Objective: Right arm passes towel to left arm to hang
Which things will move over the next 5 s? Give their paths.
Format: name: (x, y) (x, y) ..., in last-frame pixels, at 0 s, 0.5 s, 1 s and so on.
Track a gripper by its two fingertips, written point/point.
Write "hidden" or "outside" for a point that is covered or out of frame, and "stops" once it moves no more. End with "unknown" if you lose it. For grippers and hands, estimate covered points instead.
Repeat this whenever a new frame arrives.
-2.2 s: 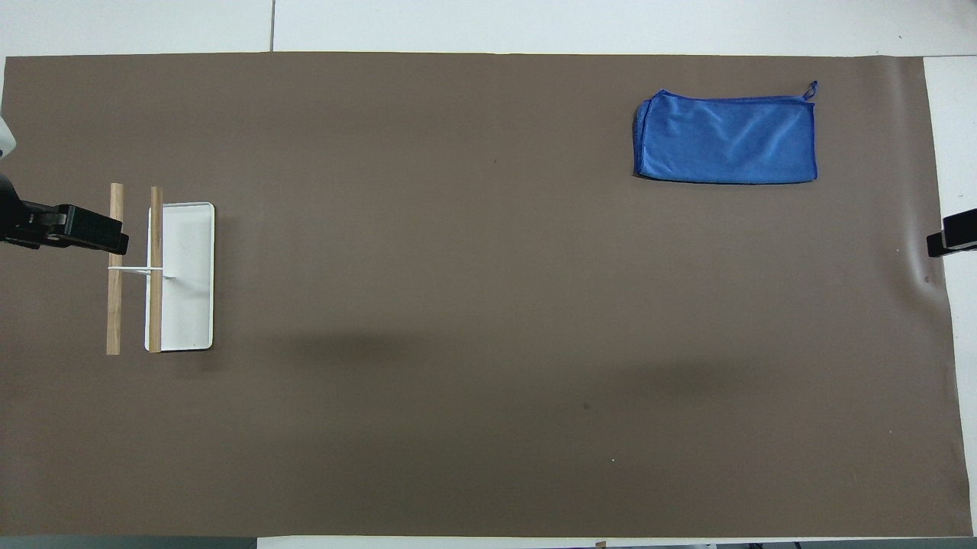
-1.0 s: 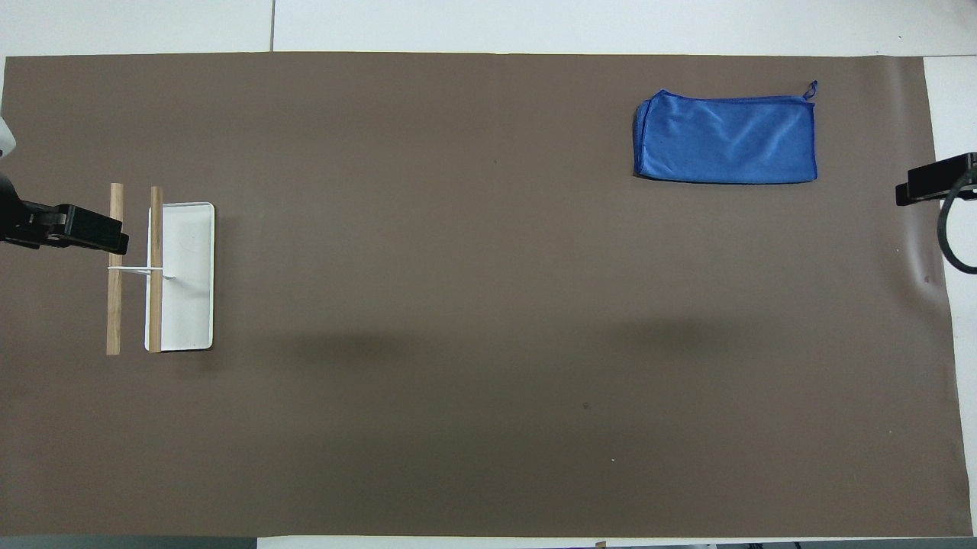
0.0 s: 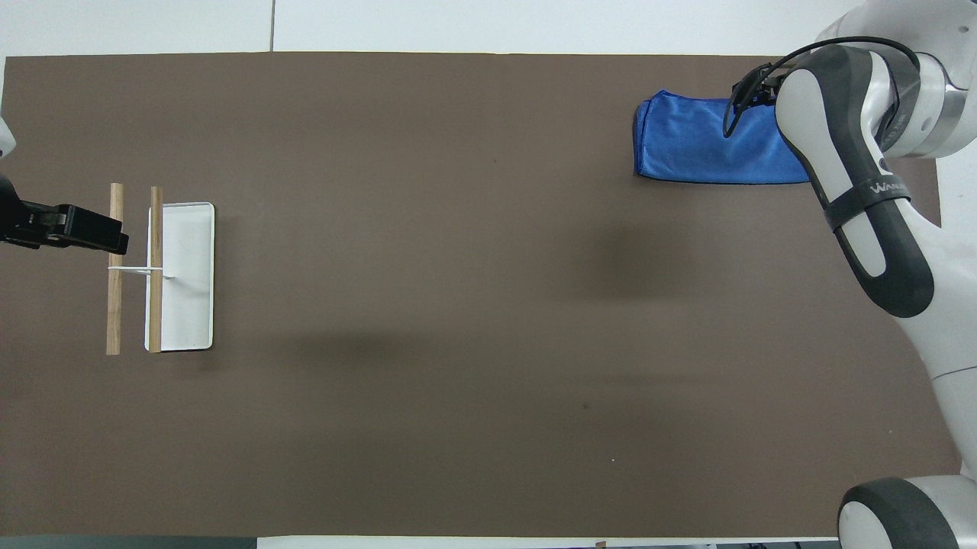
blue towel: (727, 139) (727, 139) (727, 139) (727, 139) (728, 140) (729, 140) (722, 135) (666, 138) (543, 159) (404, 186) (334, 194)
robot's left gripper: (118, 243)/(36, 239) (118, 243)/(36, 239) (118, 243)/(36, 239) (118, 243)/(36, 239) (118, 243)/(36, 239) (118, 243)/(36, 239) (118, 243)/(36, 239) (118, 243)/(36, 239) (118, 243)/(36, 239) (121, 242)/(39, 239) (172, 196)/(111, 237)
robot's right gripper: (793, 110)/(736, 108) (768, 125)/(716, 123) (756, 135)/(705, 137) (748, 143)/(705, 145) (734, 145)/(714, 146) (727, 150)/(727, 150) (741, 132)/(741, 132) (667, 124)/(667, 124) (534, 143)/(534, 143) (401, 154)/(401, 154) (326, 158)/(326, 158)

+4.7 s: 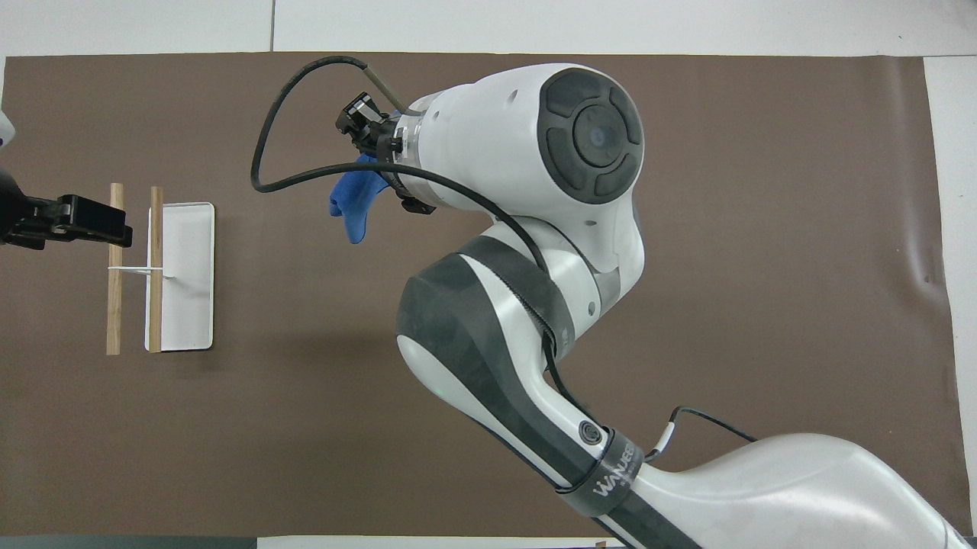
blue towel: (363, 194) (321, 195) (298, 195) (296, 195) (293, 194) (294, 192) (282, 213) (235, 191) (187, 207) (148, 217) (126, 222)
robot's left gripper: (122, 236)/(40, 239) (193, 172)/(146, 228) (232, 155)/(206, 223) (290, 171)/(268, 235) (280, 189)/(278, 195) (265, 180)/(264, 182) (231, 169)/(230, 171) (151, 145)/(150, 146) (111, 158)/(110, 159) (37, 173)/(35, 174) outside
robot's right gripper: (366, 159)/(366, 159) (315, 157)/(315, 157) (311, 157)/(311, 157) (308, 156)/(308, 156) (307, 155)/(307, 155) (307, 155)/(307, 155) (330, 166)/(307, 127) (490, 139)/(434, 90) (686, 130)/(621, 117) (869, 166)/(791, 158) (967, 238)/(877, 227)

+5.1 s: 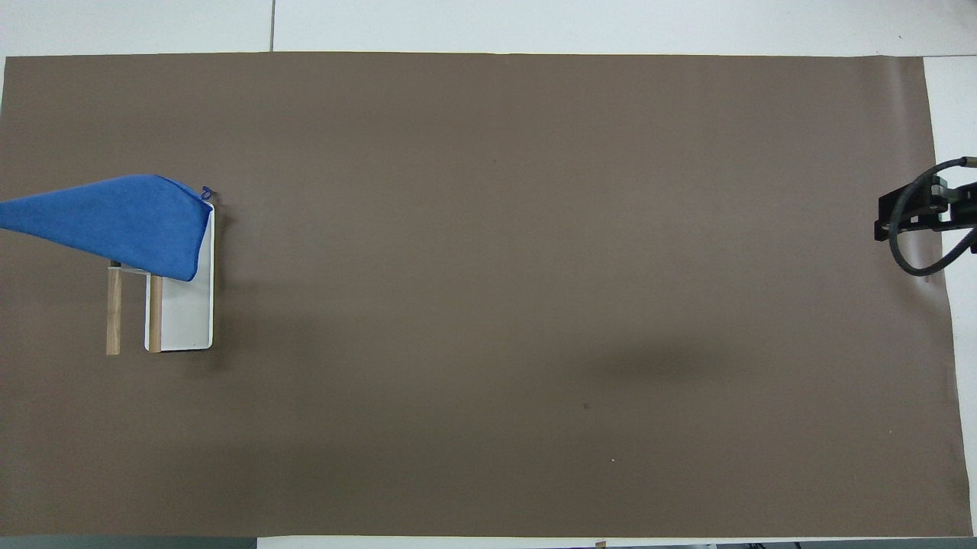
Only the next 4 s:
blue towel: (121, 223) (129, 226) (137, 227) (156, 224) stops
robot's left gripper: outside outside (27, 246)/(23, 249) (42, 224)/outside (59, 187)/outside (161, 200)/(91, 219) (139, 197)/(60, 213) (123, 226)/(42, 233) (121, 242)/(40, 248)
robot's right gripper: (972, 243)/(882, 232) outside/(911, 242) outside/(912, 243) outside/(914, 240) outside/(913, 239) outside/(914, 240) outside/(914, 240) outside/(908, 239) outside/(899, 239)

